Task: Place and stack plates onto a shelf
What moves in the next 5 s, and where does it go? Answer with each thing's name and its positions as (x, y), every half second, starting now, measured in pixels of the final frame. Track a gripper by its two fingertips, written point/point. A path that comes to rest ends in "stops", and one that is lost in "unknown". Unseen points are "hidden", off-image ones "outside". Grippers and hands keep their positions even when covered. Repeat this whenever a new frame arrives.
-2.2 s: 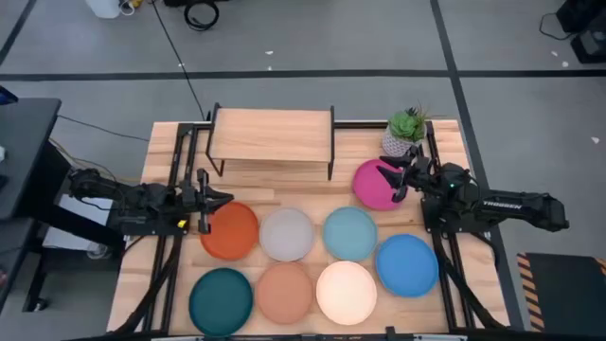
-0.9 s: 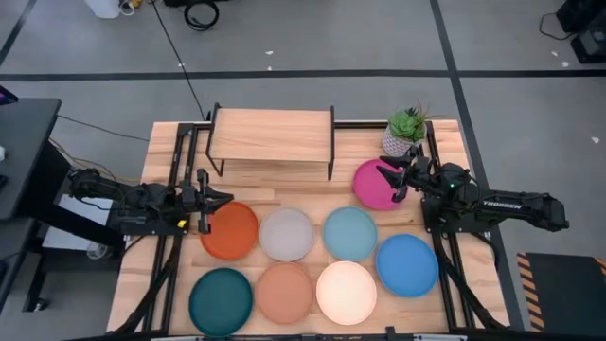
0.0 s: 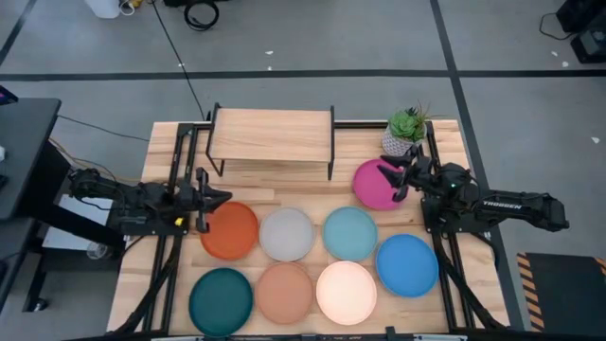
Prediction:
orange plate: (229, 230) (229, 230) (229, 230) (229, 230) (229, 230) (229, 230) (229, 230) (227, 230) (221, 229) (250, 160) (262, 137)
robot's left gripper: (232, 195)/(232, 196) (224, 190)/(224, 192) (236, 194)/(236, 194) (253, 219)/(255, 224) (257, 250)/(260, 256) (245, 253)/(250, 259) (243, 248)/(250, 257) (237, 249)/(239, 251) (235, 250)/(235, 251) (265, 196)/(265, 196) (264, 151)/(264, 151)
robot's right gripper: (377, 164)/(380, 156) (379, 161)/(381, 153) (371, 167)/(372, 159) (354, 179)/(355, 169) (343, 192)/(344, 182) (340, 198)/(341, 187) stops

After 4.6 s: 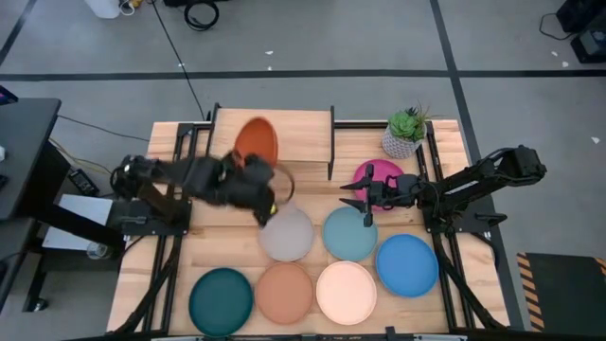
orange plate: (256, 146) (263, 135) (264, 134) (252, 137) (244, 136) stops
robot's left gripper: (265, 181)/(266, 181) (266, 151)/(266, 152) (267, 158)/(267, 158) (252, 163)/(252, 163) (246, 157)/(247, 162) (265, 160)/(267, 169) (262, 263)/(262, 272) (249, 273)/(249, 282) (238, 269)/(235, 278) (230, 270)/(227, 278) (217, 274)/(217, 275)

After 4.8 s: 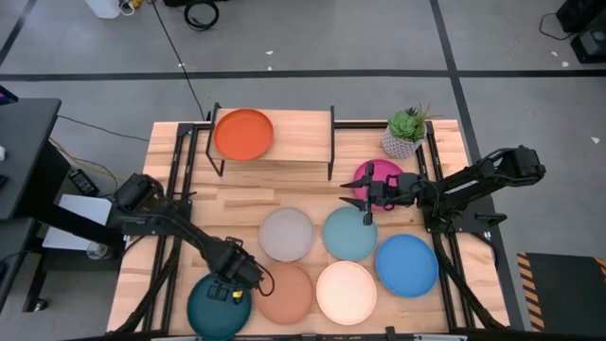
dark teal plate: (219, 306) (211, 302) (256, 212) (252, 154) (249, 132) (247, 133) stops
robot's left gripper: (225, 273)/(224, 276) (215, 267)/(215, 267) (230, 192)/(230, 192) (221, 133)/(222, 133) (216, 122)/(217, 122) (213, 122)/(218, 123) (258, 132)/(261, 141) (277, 209)/(276, 219) (268, 220)/(269, 230) stops
robot's right gripper: (339, 197)/(340, 187) (339, 197)/(340, 187) (339, 197)/(340, 186) (339, 197)/(340, 186) (339, 197)/(340, 186) (339, 199)/(339, 188) (339, 201)/(339, 191) (339, 202)/(341, 192) (368, 205)/(370, 196) (377, 210)/(378, 201) (380, 211)/(381, 203)

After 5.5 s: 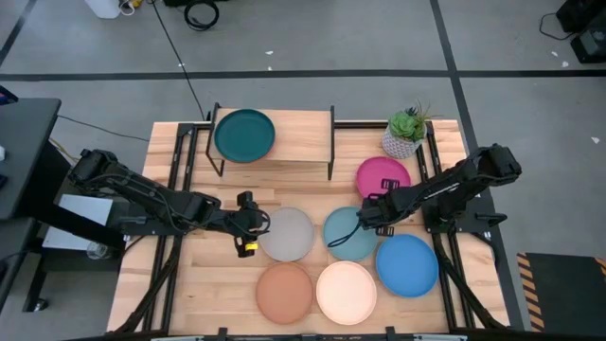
magenta plate: (383, 182) (378, 167) (350, 153) (315, 147) (285, 143) (276, 141) (267, 138) (269, 144) (269, 159) (268, 157) (266, 146)
robot's left gripper: (268, 222)/(269, 231) (268, 211)/(269, 221) (252, 208)/(253, 218) (235, 194)/(237, 205) (232, 187)/(235, 197) (221, 184)/(224, 194) (240, 164)/(240, 173) (248, 158)/(245, 170) (251, 160)/(249, 170) (250, 166)/(249, 170) (250, 161)/(249, 165)
robot's right gripper: (382, 205)/(382, 205) (378, 194)/(378, 194) (358, 183)/(358, 182) (325, 181)/(324, 180) (296, 175)/(296, 174) (279, 164)/(279, 163) (289, 162)/(289, 161) (292, 163)/(291, 163) (295, 181)/(295, 180) (293, 181)/(292, 179) (288, 173)/(283, 162)

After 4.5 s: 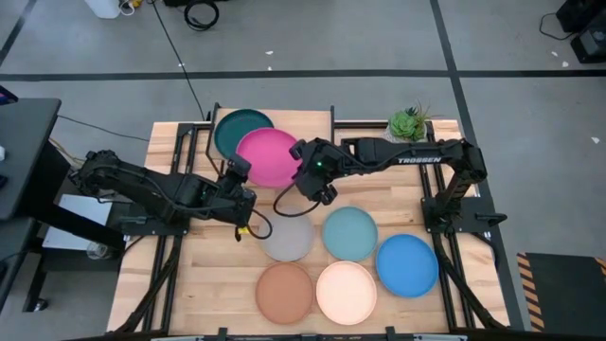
magenta plate: (268, 157) (266, 146) (255, 141) (243, 135) stops
light blue plate: (349, 234) (349, 234) (349, 234) (349, 234) (349, 234) (349, 234) (349, 234) (349, 234) (350, 234) (352, 233) (340, 221)
robot's left gripper: (250, 166)/(249, 170) (250, 161)/(249, 165) (235, 152)/(235, 155) (232, 147)/(232, 153) (236, 144)/(237, 157) (247, 158)/(248, 170) (255, 211)/(254, 221) (254, 231)/(253, 242) stops
robot's right gripper: (293, 181)/(292, 179) (288, 173)/(283, 162) (296, 163)/(293, 148) (305, 174)/(302, 158) (308, 187)/(305, 170) (312, 209)/(307, 193) (330, 224)/(327, 210) (346, 212)/(345, 201) (352, 211)/(352, 203) (353, 207)/(353, 207) (342, 196)/(342, 196)

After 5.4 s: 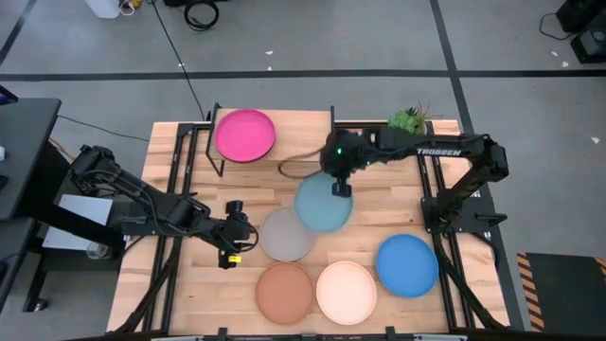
light blue plate: (323, 202) (306, 152) (300, 137) stops
gray plate: (287, 234) (287, 234) (287, 234) (287, 234) (287, 234) (287, 234) (287, 234) (287, 234) (288, 234) (290, 228) (293, 216)
robot's right gripper: (326, 172)/(326, 172) (314, 124)/(314, 123) (308, 112)/(308, 111) (314, 110)/(314, 109) (313, 110)/(314, 107) (304, 140)/(304, 135) (307, 217)/(305, 213) (316, 245)/(314, 240) (314, 250)/(310, 246) (313, 244)/(311, 242) (315, 235)/(314, 234)

